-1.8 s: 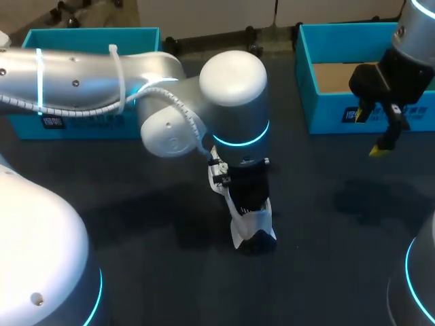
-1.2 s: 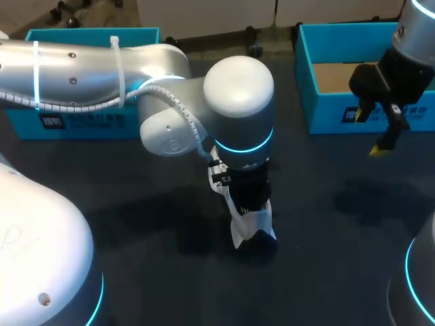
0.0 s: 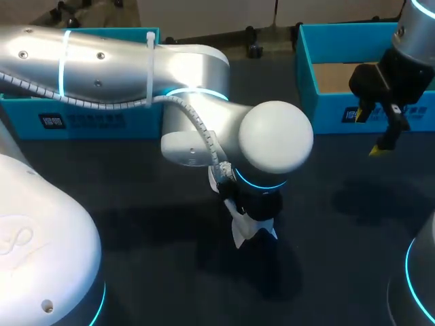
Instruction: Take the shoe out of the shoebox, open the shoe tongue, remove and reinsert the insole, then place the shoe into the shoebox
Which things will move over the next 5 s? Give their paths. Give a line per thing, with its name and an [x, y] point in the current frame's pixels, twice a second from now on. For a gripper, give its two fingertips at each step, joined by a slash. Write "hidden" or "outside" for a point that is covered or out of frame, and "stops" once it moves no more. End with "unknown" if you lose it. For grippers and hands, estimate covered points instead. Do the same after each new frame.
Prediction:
robot's left gripper: [263, 183]/[230, 194] [262, 178]/[229, 190] [262, 164]/[229, 178] [255, 149]/[222, 164] [242, 149]/[225, 157] [246, 153]/[228, 161] [251, 164]/[236, 170] [254, 162]/[239, 168] [255, 173]/[242, 178] [248, 178]/[239, 182] [250, 175]/[240, 180]

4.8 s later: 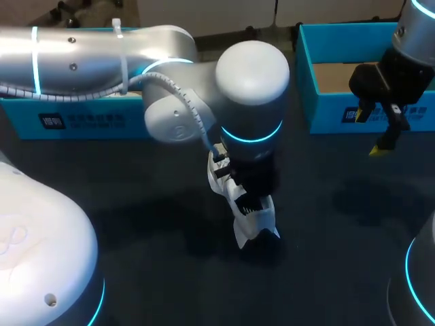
white sneaker: [243, 193] [243, 193] [243, 193] [243, 193] [243, 193] [243, 193] [243, 193] [243, 193] [243, 193] [243, 193] [244, 182]
robot's left gripper: [250, 179]/[243, 183] [251, 167]/[234, 184] [255, 163]/[231, 189] [253, 161]/[243, 196] [249, 176]/[246, 211] [250, 181]/[248, 217] [253, 201]/[261, 238] [260, 213]/[270, 249] [258, 219]/[267, 253] [257, 226]/[262, 246] [257, 228]/[259, 238]

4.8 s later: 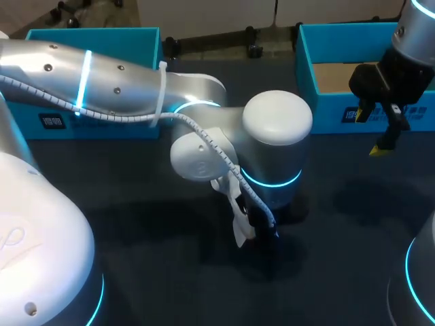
white sneaker: [243, 192] [246, 167] [243, 133] [237, 109] [234, 104] [223, 92] [189, 72] [151, 57] [113, 42] [101, 33] [100, 29]
robot's left gripper: [258, 233]/[260, 244] [253, 212]/[253, 222] [243, 175]/[242, 184] [238, 149]/[238, 158] [240, 148]/[239, 157] [221, 134]/[220, 142] [179, 114]/[177, 122] [139, 96]/[136, 104] [98, 80]/[96, 87] [84, 67]/[80, 73] [84, 65]/[81, 70]

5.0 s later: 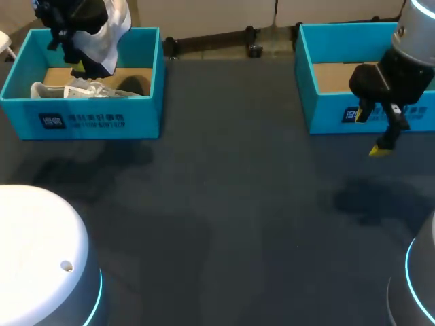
white sneaker: [100, 29] [91, 22] [67, 11] [52, 7] [42, 5] [47, 6] [52, 9] [58, 15] [66, 27] [73, 35] [80, 42]
robot's left gripper: [84, 65]/[81, 70] [78, 60]/[75, 65] [49, 39]/[46, 44] [33, 39]/[30, 43] [28, 39]/[25, 43] [33, 38]/[31, 43] [31, 38]/[27, 42] [17, 35]/[10, 38] [13, 35]/[5, 35] [16, 35]/[9, 34] [28, 38]/[21, 36]

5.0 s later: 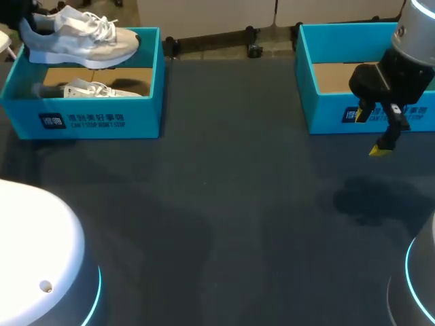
white sneaker: [80, 42] [87, 49] [93, 59] [97, 69] [98, 73] stops
robot's left gripper: [28, 38]/[21, 36] [36, 44]/[29, 43] [45, 58]/[39, 57] [51, 67]/[45, 66] [51, 73]/[45, 72] [55, 76]/[45, 74] [61, 69]/[42, 66] [62, 53]/[36, 50] [57, 55]/[28, 52] [52, 66]/[22, 63] [49, 75]/[19, 71]

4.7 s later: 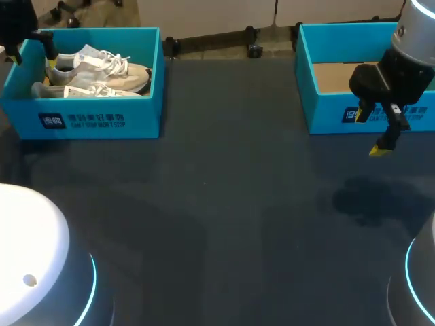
white sneaker with black logo: [88, 104] [88, 104] [88, 104] [88, 104] [88, 104] [89, 102] [89, 98] [84, 84] [73, 63] [68, 48] [79, 50]
robot's left gripper: [52, 67]/[21, 64] [50, 81]/[19, 77] [46, 88]/[20, 85] [47, 97]/[25, 94] [52, 102]/[30, 99] [51, 107]/[36, 105] [44, 105]/[38, 103] [30, 87]/[25, 85] [21, 64]/[15, 62] [12, 50]/[6, 48] [12, 50]/[6, 49]

